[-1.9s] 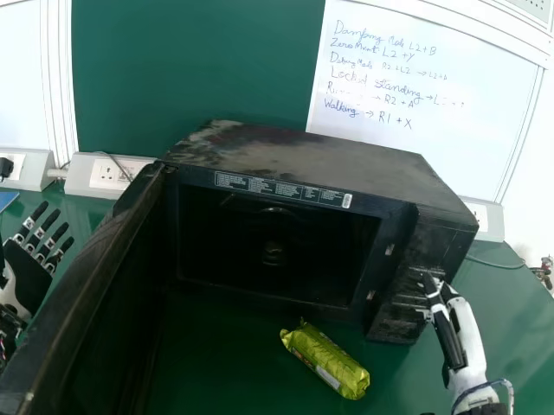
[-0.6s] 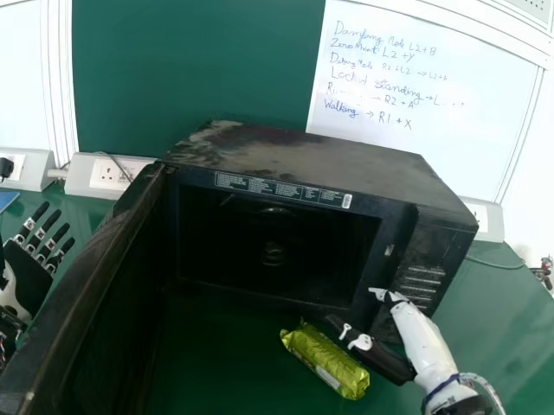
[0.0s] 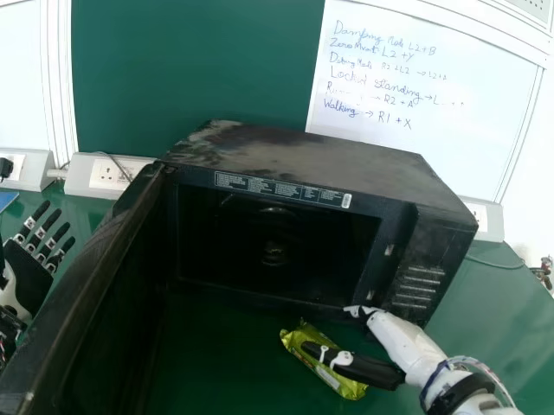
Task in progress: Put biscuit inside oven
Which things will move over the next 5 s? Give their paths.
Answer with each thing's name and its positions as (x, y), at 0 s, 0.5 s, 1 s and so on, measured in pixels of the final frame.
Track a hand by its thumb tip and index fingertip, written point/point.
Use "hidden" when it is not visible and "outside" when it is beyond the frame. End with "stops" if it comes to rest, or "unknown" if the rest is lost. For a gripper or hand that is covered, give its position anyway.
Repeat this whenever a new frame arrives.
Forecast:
green biscuit packet: (325, 361) (325, 361) (325, 361) (326, 360) (329, 357) (331, 355) (328, 354) (321, 355) (314, 357) (310, 357) (309, 356)
right robot hand: (303, 345)/(338, 310) (304, 354)/(339, 321) (304, 363)/(339, 333) (305, 370)/(340, 342) (307, 372)/(341, 342) (308, 374)/(342, 342) (306, 377)/(340, 343) (300, 380)/(335, 345) (295, 384)/(331, 346) (293, 382)/(328, 345) (295, 376)/(325, 343)

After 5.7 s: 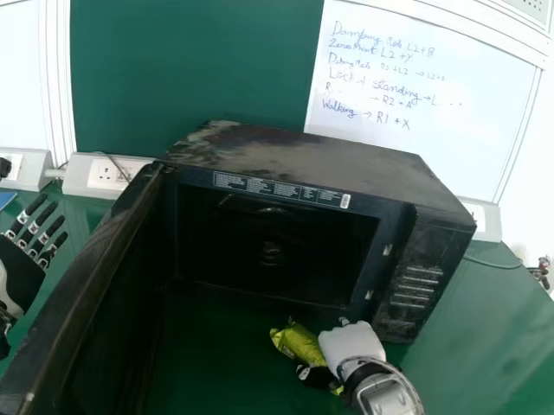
green biscuit packet: (307, 355) (304, 354) (299, 354) (295, 352) (296, 344) (294, 324) (290, 303) (282, 291) (279, 280) (277, 268) (276, 255)
right robot hand: (297, 367)/(321, 339) (292, 365)/(317, 338) (286, 363)/(312, 336) (280, 360)/(307, 334) (280, 352)/(308, 326) (279, 332)/(307, 306) (272, 310)/(303, 284) (265, 299)/(295, 273) (262, 288)/(292, 262) (261, 275)/(290, 250) (260, 261)/(289, 237)

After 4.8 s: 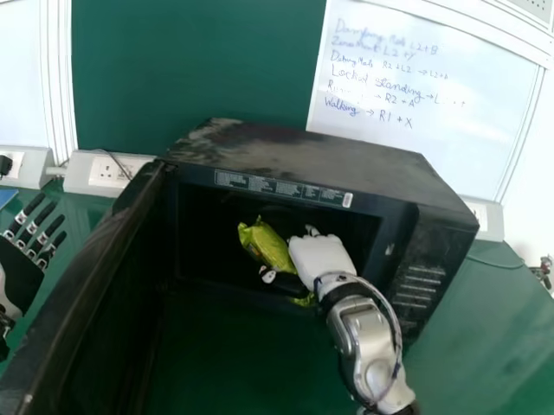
green biscuit packet: (276, 261) (276, 246) (274, 241) (279, 233) (282, 227) (284, 225) (286, 224) (288, 223) (290, 222) (274, 241) (262, 255)
right robot hand: (260, 268)/(289, 243) (260, 251)/(289, 229) (258, 246)/(287, 223) (262, 239)/(291, 217) (267, 233)/(295, 213) (268, 230)/(296, 211) (270, 229)/(298, 210) (272, 228)/(300, 209) (275, 227)/(303, 208) (268, 230)/(299, 207) (255, 223)/(289, 198)

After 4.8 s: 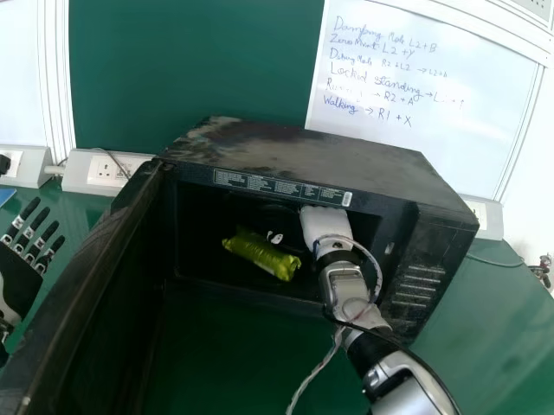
black microwave door: (98, 313) (98, 313) (98, 313) (98, 313) (98, 313) (98, 313) (98, 313) (98, 313) (98, 313) (108, 313) (125, 312)
left robot hand: (0, 213)/(39, 199) (0, 213)/(38, 199) (0, 213)/(39, 199) (0, 212)/(39, 198) (0, 211)/(39, 197) (0, 209)/(40, 195) (0, 207)/(42, 194) (0, 205)/(44, 196) (3, 193)/(60, 199) (17, 188)/(83, 203) (39, 192)/(103, 209)
right robot hand: (262, 233)/(296, 206) (253, 225)/(289, 201) (256, 235)/(289, 215) (264, 244)/(296, 225) (275, 249)/(307, 230) (286, 253)/(318, 235) (333, 249)/(349, 242) (375, 257)/(372, 253) (423, 266)/(404, 259) (450, 269)/(426, 261) (461, 272)/(437, 264)

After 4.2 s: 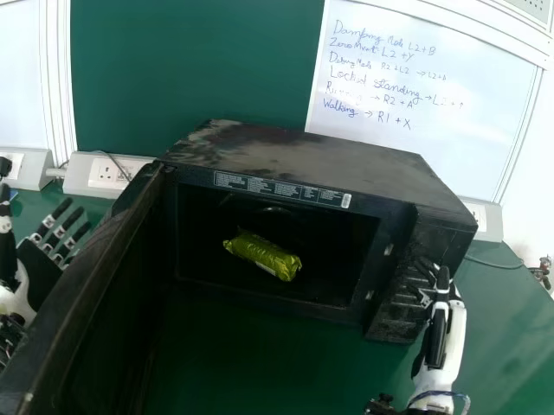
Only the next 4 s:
black microwave door: (98, 313) (115, 313) (132, 312) (163, 310) (217, 305) (262, 284) (276, 259) (277, 253) (278, 252)
left robot hand: (4, 185)/(70, 200) (26, 190)/(91, 206) (48, 194)/(111, 212) (66, 199)/(129, 217) (80, 202)/(141, 222) (108, 198)/(172, 221) (134, 195)/(197, 222) (146, 194)/(206, 221) (153, 194)/(211, 220)
right robot hand: (444, 268)/(420, 259) (454, 270)/(431, 262) (465, 273)/(442, 265) (473, 276)/(450, 269) (478, 280)/(454, 276) (482, 282)/(459, 278) stops

